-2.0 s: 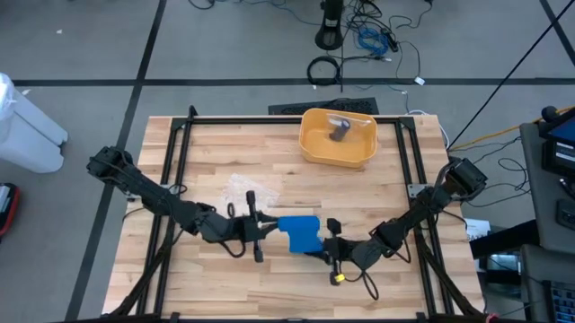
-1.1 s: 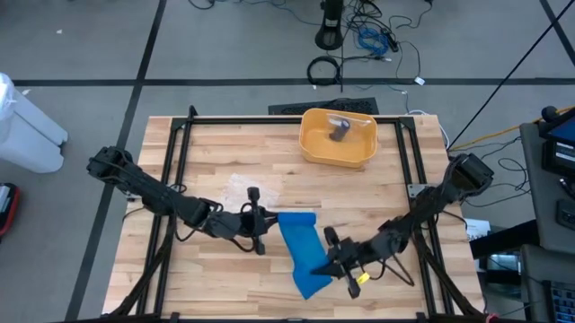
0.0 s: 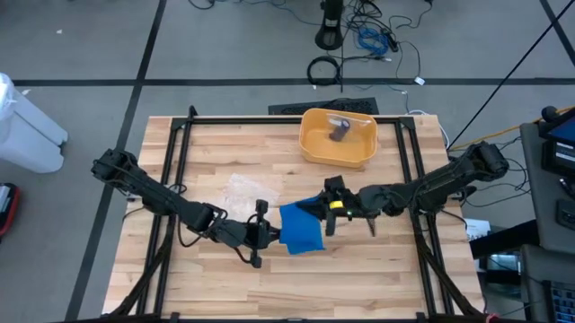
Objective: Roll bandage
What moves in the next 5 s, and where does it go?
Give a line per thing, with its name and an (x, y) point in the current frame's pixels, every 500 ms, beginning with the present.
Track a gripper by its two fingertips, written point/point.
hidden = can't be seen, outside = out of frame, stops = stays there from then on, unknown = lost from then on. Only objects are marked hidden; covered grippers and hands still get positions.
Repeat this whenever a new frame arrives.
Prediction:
blue bandage: (301, 227) (300, 235) (299, 244) (299, 245) (300, 243) (300, 241) (299, 240) (297, 253) (296, 257) (296, 250) (296, 240)
robot's left gripper: (287, 234)/(287, 234) (286, 244)/(286, 245) (285, 252)/(284, 252) (285, 253)/(284, 253) (288, 243)/(288, 243) (289, 235)/(289, 236) (289, 234)/(289, 235) (287, 229)/(287, 229) (284, 229)/(284, 229) (284, 231)/(284, 231) (284, 235)/(284, 235)
robot's right gripper: (296, 203)/(296, 203) (299, 220)/(300, 216) (304, 226)/(305, 221) (322, 251)/(321, 247) (319, 235)/(320, 228) (304, 259)/(304, 251) (300, 246)/(300, 246) (299, 278)/(299, 278) (297, 287)/(297, 287) (299, 258)/(299, 258) (296, 239)/(296, 239)

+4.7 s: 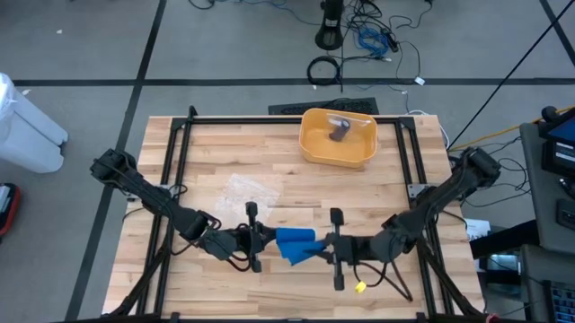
blue bandage: (296, 245) (296, 236) (294, 234) (293, 235) (293, 245) (293, 255) (291, 260) (291, 258) (291, 253) (290, 249) (290, 254)
robot's left gripper: (284, 231)/(284, 232) (284, 235)/(284, 236) (282, 238)/(282, 239) (281, 242)/(281, 242) (279, 251)/(279, 251) (278, 260)/(278, 261) (280, 257)/(280, 258) (280, 252)/(280, 253) (280, 249)/(280, 249) (279, 242)/(280, 242) (277, 238)/(277, 238)
robot's right gripper: (300, 249)/(300, 249) (293, 228)/(293, 228) (293, 218)/(294, 216) (291, 226)/(294, 216) (294, 246)/(294, 234) (308, 244)/(309, 231) (320, 242)/(323, 230) (313, 253)/(315, 238) (302, 264)/(302, 250) (295, 258)/(295, 258) (297, 283)/(297, 283)

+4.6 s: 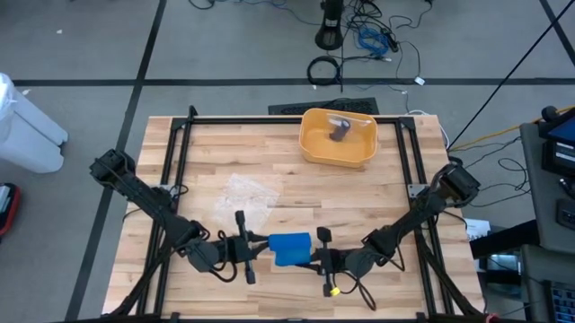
robot's right gripper: (296, 264)/(296, 264) (295, 285)/(295, 285) (289, 264)/(289, 264) (287, 242)/(287, 242) (289, 236)/(290, 231) (297, 228)/(300, 219) (294, 243)/(294, 236) (311, 264)/(311, 253) (322, 277)/(322, 263) (310, 268)/(311, 254) (307, 264)/(309, 250)

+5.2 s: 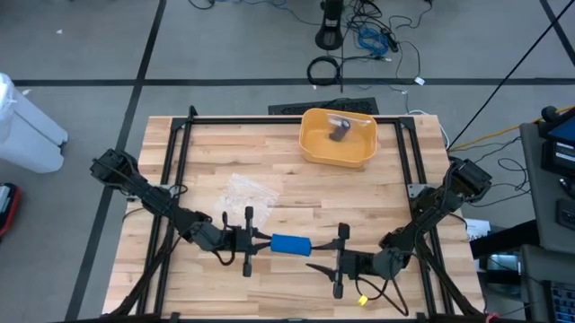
blue bandage: (291, 245) (290, 247) (295, 239) (302, 238) (304, 246) (304, 256) (304, 266) (310, 284) stops
robot's left gripper: (281, 241)/(281, 242) (281, 243)/(281, 244) (276, 225)/(278, 235) (265, 214)/(268, 228) (257, 221)/(259, 236) (253, 216)/(256, 231) (253, 216)/(256, 231) (253, 216)/(256, 230) (251, 212)/(255, 226) (243, 203)/(248, 217) (241, 203)/(247, 216)
robot's right gripper: (306, 262)/(308, 248) (300, 254)/(300, 248) (302, 244)/(302, 244) (314, 241)/(314, 241) (310, 250)/(310, 247) (314, 256)/(314, 245) (320, 267)/(318, 256) (311, 245)/(312, 234) (284, 228)/(286, 215) (262, 198)/(268, 188) (269, 196)/(273, 189)

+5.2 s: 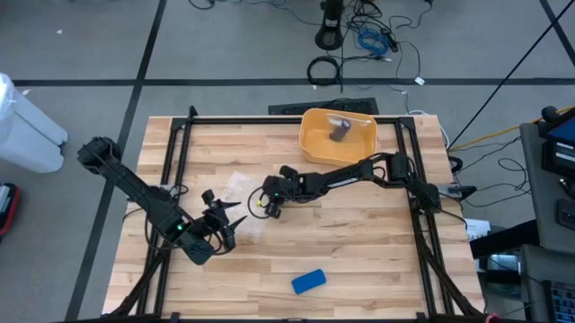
clear plastic bag: (246, 205) (260, 222) (272, 228) (274, 232) (271, 232) (271, 231) (274, 221) (275, 218) (278, 216) (286, 214) (289, 211)
robot's left gripper: (241, 203)/(247, 216) (241, 203)/(247, 216) (251, 209)/(256, 223) (259, 208)/(264, 222) (269, 215)/(272, 230) (268, 211)/(270, 216) (262, 200)/(262, 200) (251, 202)/(251, 202) (262, 212)/(262, 212) (280, 220)/(280, 220) (284, 221)/(284, 221)
robot's right gripper: (271, 197)/(272, 195) (284, 202)/(284, 202) (296, 214)/(296, 214) (294, 220)/(294, 220) (292, 222)/(292, 222) (292, 222)/(292, 222) (283, 235)/(283, 235) (276, 238)/(276, 238) (285, 245)/(285, 238) (316, 292)/(311, 276) (315, 290)/(310, 273)

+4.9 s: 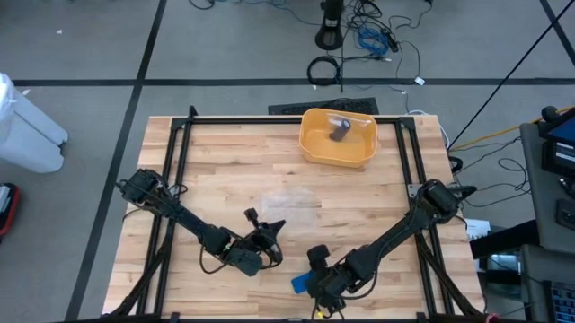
blue bandage: (308, 281) (309, 283) (310, 272) (309, 248) (307, 228) (299, 219) (301, 222) (304, 226) (298, 226) stops
clear plastic bag: (289, 211) (289, 211) (290, 210) (289, 207) (286, 206) (279, 203) (282, 206) (287, 209) stops
robot's left gripper: (284, 221)/(284, 221) (285, 221)/(285, 221) (285, 221)/(285, 221) (289, 221)/(289, 221) (294, 225)/(294, 225) (296, 227)/(296, 227) (295, 226)/(295, 226) (294, 226)/(294, 226) (294, 227)/(294, 227) (294, 229)/(294, 229) (294, 232)/(294, 232)
robot's right gripper: (315, 291)/(310, 274) (314, 285)/(309, 269) (313, 283)/(311, 275) (314, 248)/(315, 241) (316, 229)/(318, 223) (307, 227)/(310, 218) (313, 226)/(317, 214) (328, 253)/(331, 244) (306, 235)/(307, 232) (306, 236)/(306, 234) (327, 235)/(327, 233)

